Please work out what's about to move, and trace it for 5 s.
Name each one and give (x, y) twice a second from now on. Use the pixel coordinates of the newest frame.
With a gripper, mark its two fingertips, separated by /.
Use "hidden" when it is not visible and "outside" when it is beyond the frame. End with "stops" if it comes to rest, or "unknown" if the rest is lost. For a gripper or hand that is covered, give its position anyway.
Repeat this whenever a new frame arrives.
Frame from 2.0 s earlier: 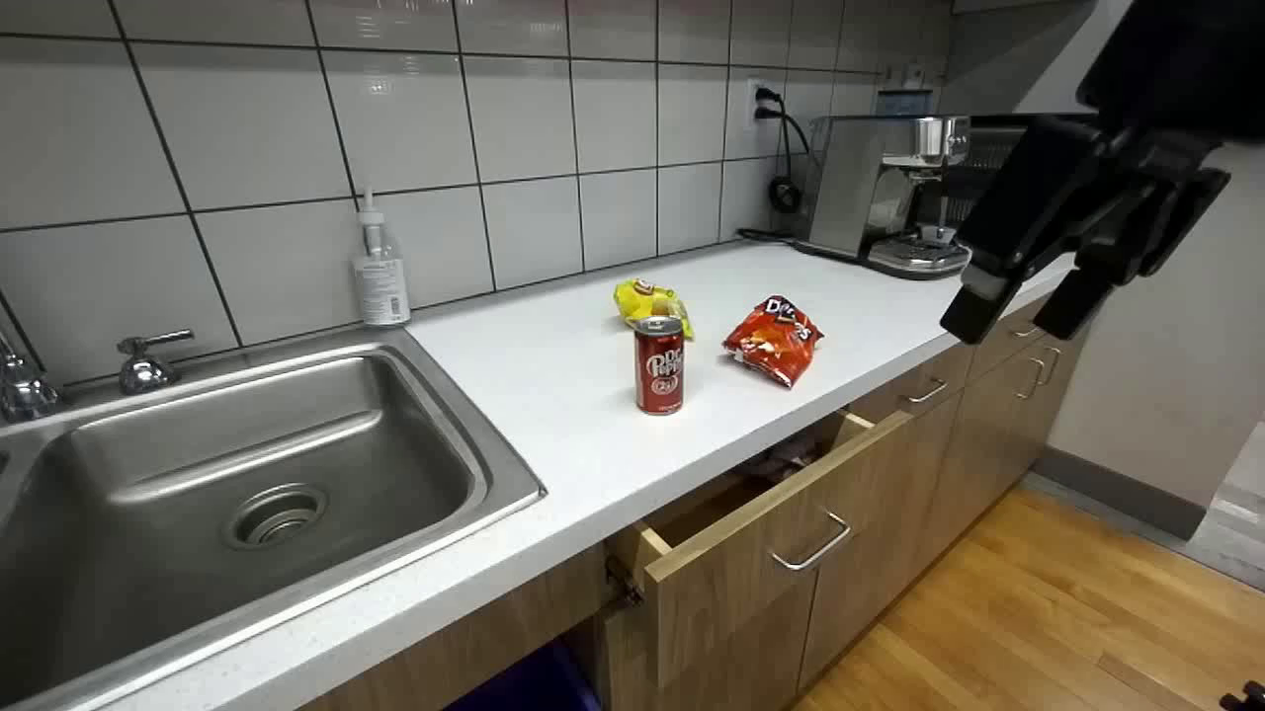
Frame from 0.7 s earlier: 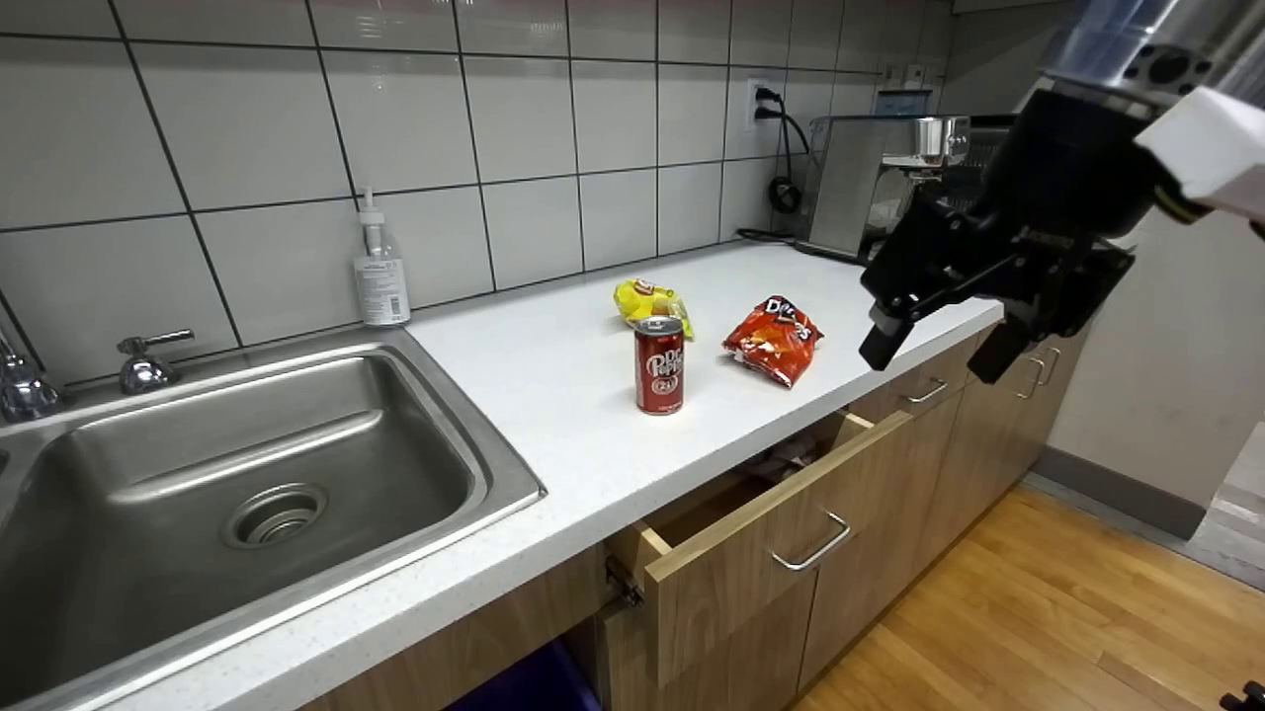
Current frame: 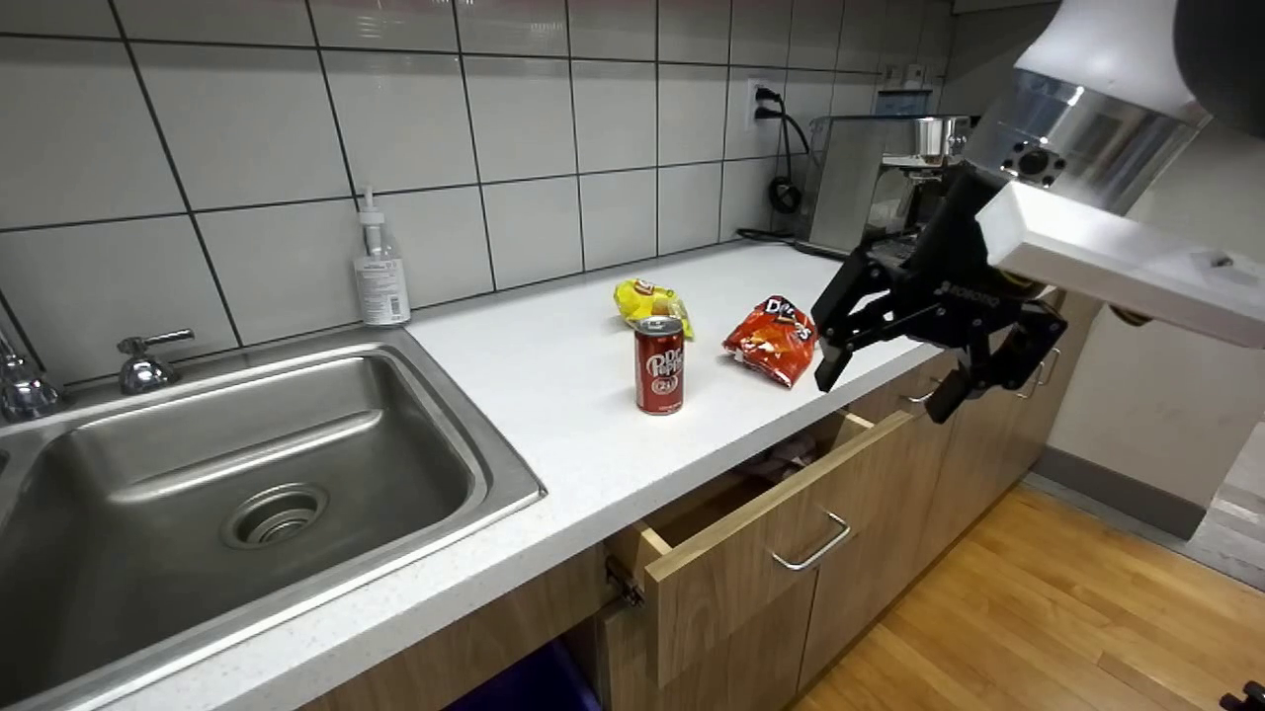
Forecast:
gripper: (926, 409)/(824, 385) (888, 421)/(788, 389) (857, 429)/(761, 397) (855, 428)/(759, 397) (856, 440)/(761, 408) (824, 459)/(737, 419) (788, 483)/(709, 440) (773, 506)/(696, 458) (775, 508)/(699, 459) (777, 512)/(700, 463) (790, 528)/(712, 478)

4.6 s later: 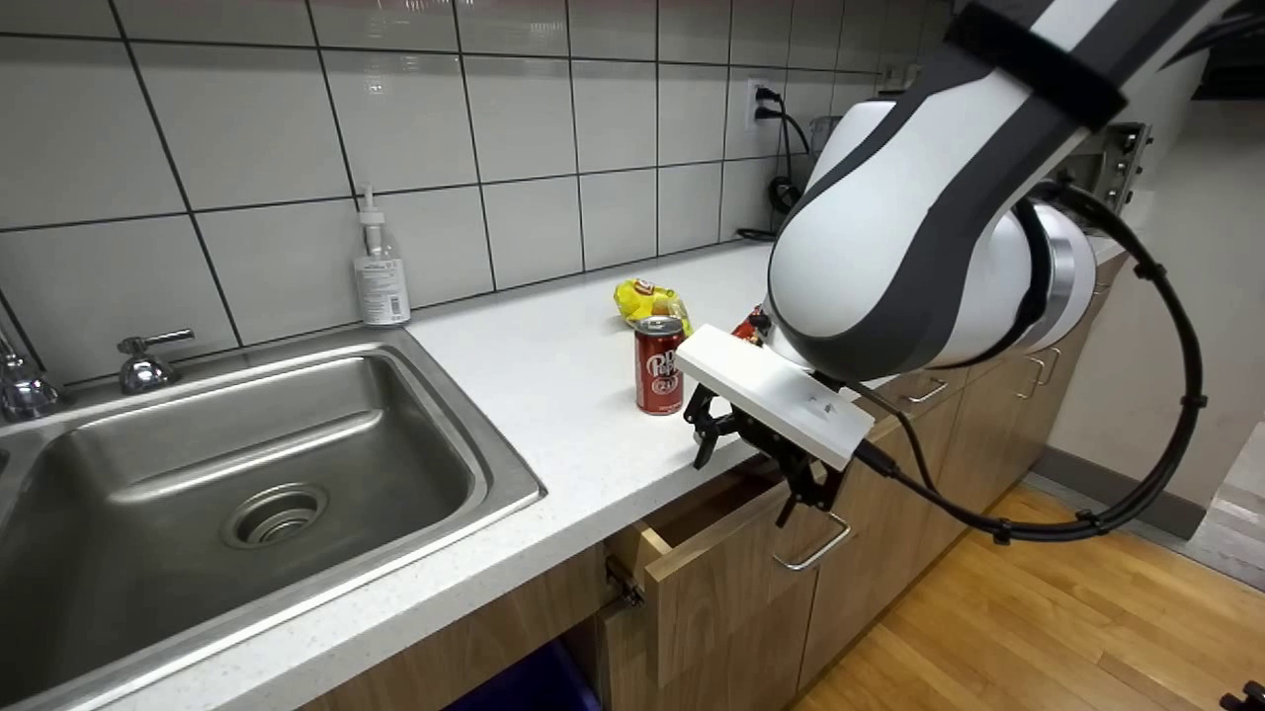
gripper: (779, 515)/(702, 465) (793, 530)/(714, 480) (801, 530)/(724, 480) (810, 545)/(736, 496) (804, 555)/(729, 505) (804, 560)/(729, 511) (806, 563)/(731, 513) (805, 568)/(729, 517) (805, 571)/(730, 520) (811, 577)/(735, 524) (817, 581)/(739, 528)

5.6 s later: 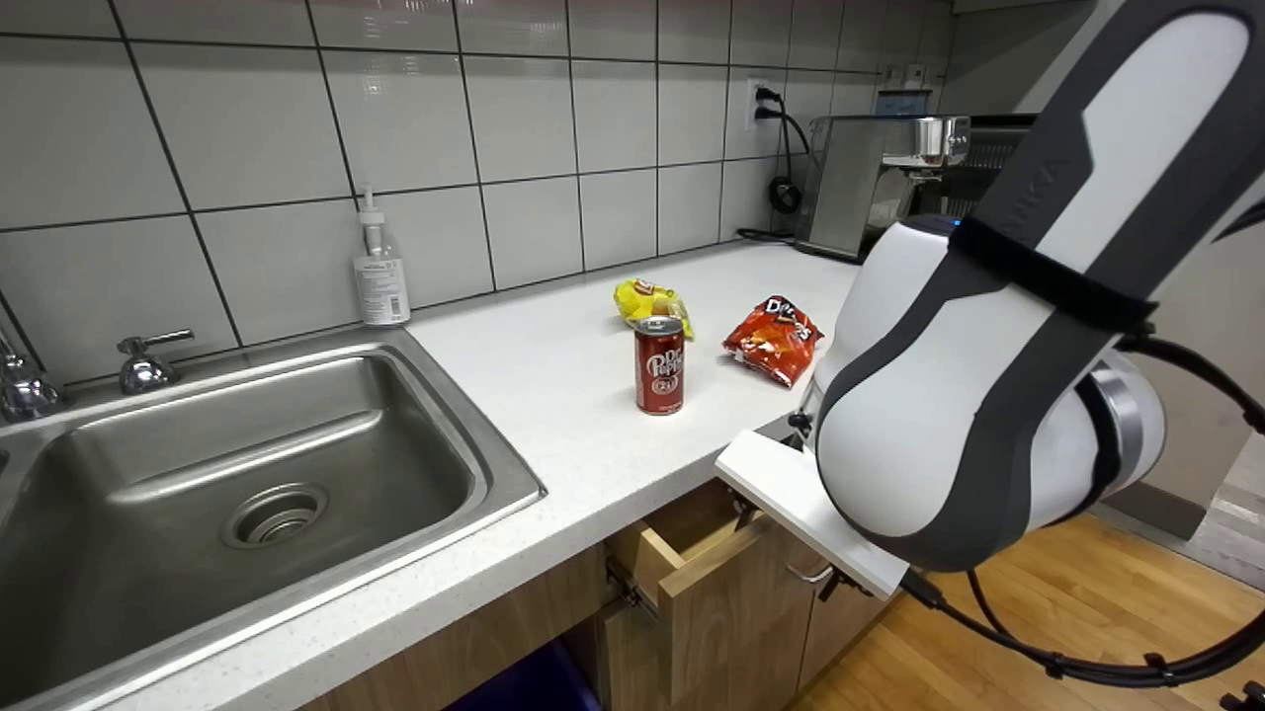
wooden drawer with metal handle: (771, 531) (776, 537) (787, 544) (798, 552) (808, 559) (815, 565) (819, 567) stops
gripper: (821, 587)/(743, 531) (828, 600)/(750, 540) (851, 618)/(767, 556) (878, 638)/(787, 573) (903, 657)/(806, 589) (915, 673)/(815, 601) (918, 679)/(816, 607) (915, 688)/(812, 614) (922, 707)/(815, 628) outside/(818, 630) (928, 698)/(825, 617)

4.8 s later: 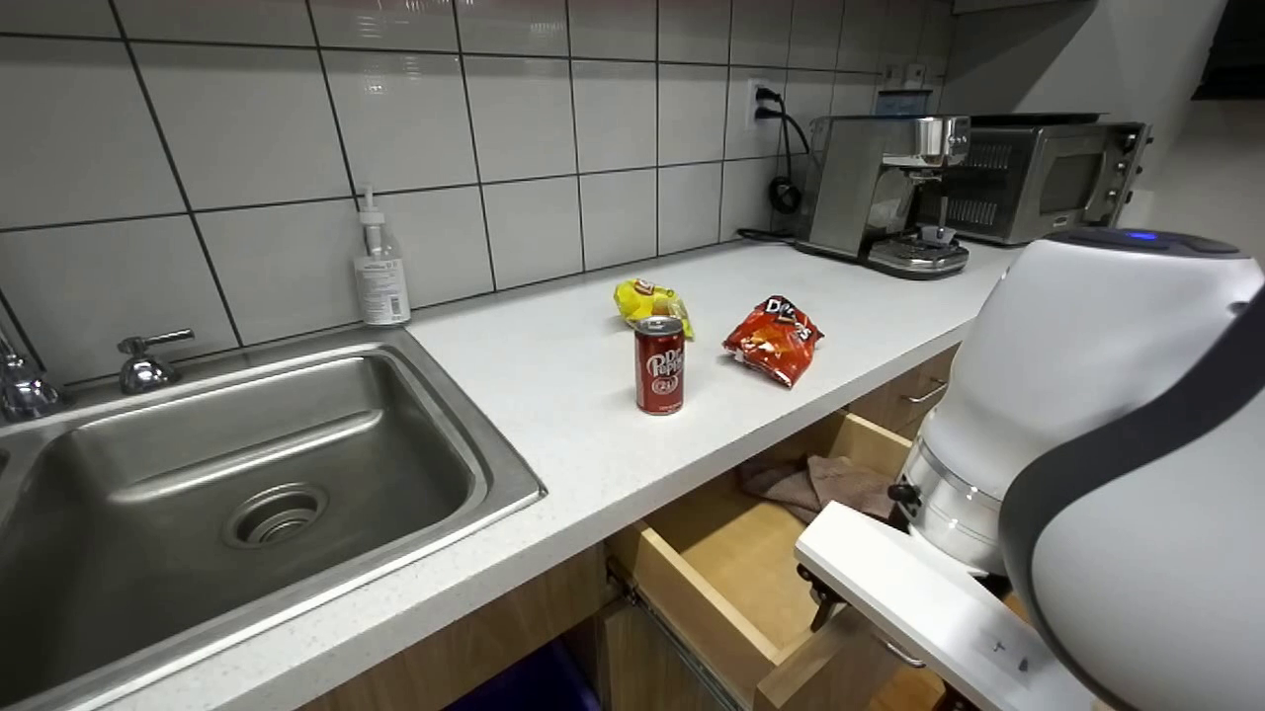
gripper: (926, 709)/(820, 626) (934, 678)/(834, 599) (933, 649)/(836, 574) (930, 617)/(833, 549) (935, 611)/(827, 556) (944, 587)/(832, 549) (943, 564)/(834, 531) (942, 564)/(833, 532) (935, 557)/(828, 526) (917, 502)/(817, 482) (879, 436)/(787, 417)

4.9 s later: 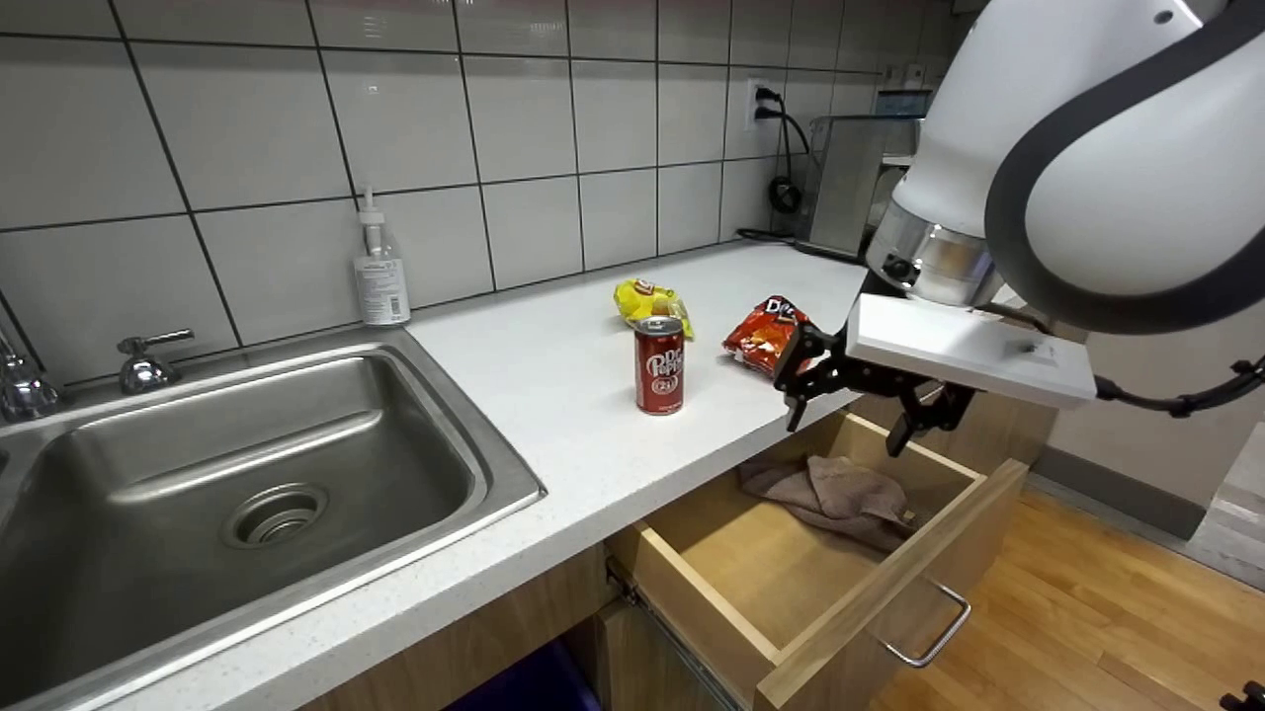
gripper: (885, 445)/(792, 425) (846, 396)/(759, 378) (848, 401)/(761, 384) (847, 401)/(761, 384) (832, 377)/(748, 360) (804, 343)/(724, 330) (779, 327)/(702, 318) (759, 323)/(684, 316) (737, 319)/(666, 313) (719, 324)/(648, 320) (708, 335)/(638, 334)

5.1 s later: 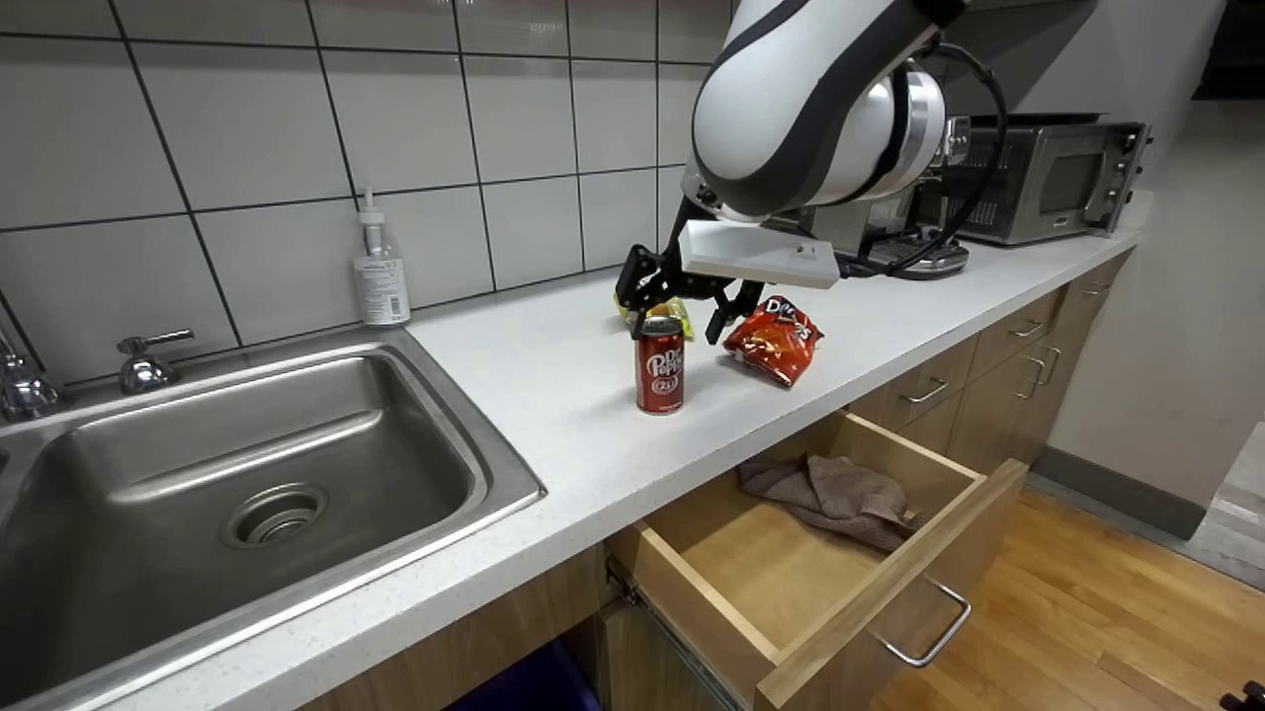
gripper: (707, 337)/(638, 335) (704, 339)/(635, 337) (701, 340)/(632, 339) (697, 338)/(629, 338) (684, 343)/(637, 344) (683, 343)/(637, 345) (684, 342)/(638, 345) (686, 341)/(639, 344) (688, 319)/(641, 322) (700, 317)/(645, 321) (703, 313)/(635, 320)

